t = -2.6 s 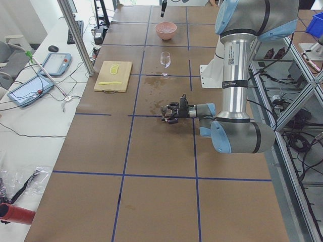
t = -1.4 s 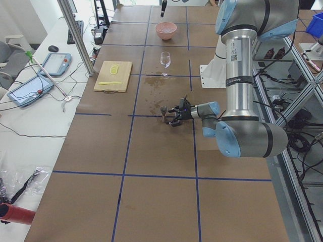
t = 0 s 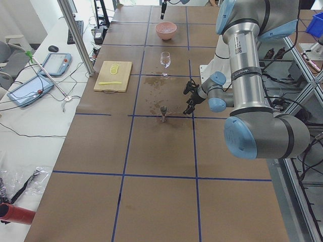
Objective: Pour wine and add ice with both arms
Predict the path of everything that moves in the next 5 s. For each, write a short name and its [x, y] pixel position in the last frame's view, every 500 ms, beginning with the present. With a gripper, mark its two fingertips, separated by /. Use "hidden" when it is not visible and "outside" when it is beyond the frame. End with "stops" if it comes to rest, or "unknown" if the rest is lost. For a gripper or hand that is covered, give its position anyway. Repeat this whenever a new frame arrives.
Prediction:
robot's left gripper: [184, 113]/[187, 104] [187, 112]/[190, 102] [187, 110]/[190, 100] [182, 107]/[187, 97] [177, 106]/[183, 96] [174, 105]/[180, 96] [172, 105]/[179, 95] [170, 104]/[177, 95] [160, 101]/[168, 93] [146, 105]/[155, 96] [132, 116]/[141, 105]
robot's right gripper: [162, 20]/[162, 20] [162, 28]/[162, 28] [163, 36]/[163, 36] [164, 43]/[164, 43] [164, 50]/[164, 49] [165, 52]/[165, 51] [165, 52]/[164, 51] [165, 50]/[165, 48] [164, 44]/[164, 42] [156, 34]/[157, 32] [149, 22]/[150, 19]

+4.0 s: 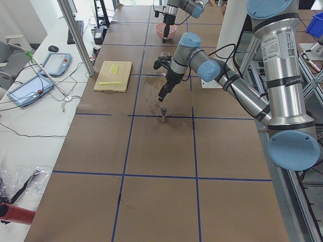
robot's left gripper: [161, 101]/[169, 93] [147, 105]/[156, 96] [132, 116]/[141, 105] [128, 131]/[136, 117] [128, 142]/[134, 127] [134, 157]/[139, 141] [139, 172]/[143, 155] [140, 177]/[144, 159] stops
robot's right gripper: [164, 45]/[164, 43] [156, 34]/[158, 32] [149, 23]/[150, 20] [149, 17]/[148, 12] [150, 10]/[149, 5] [155, 5]/[154, 1] [157, 7]/[157, 3] [156, 6]/[156, 2] [156, 3]/outside stops

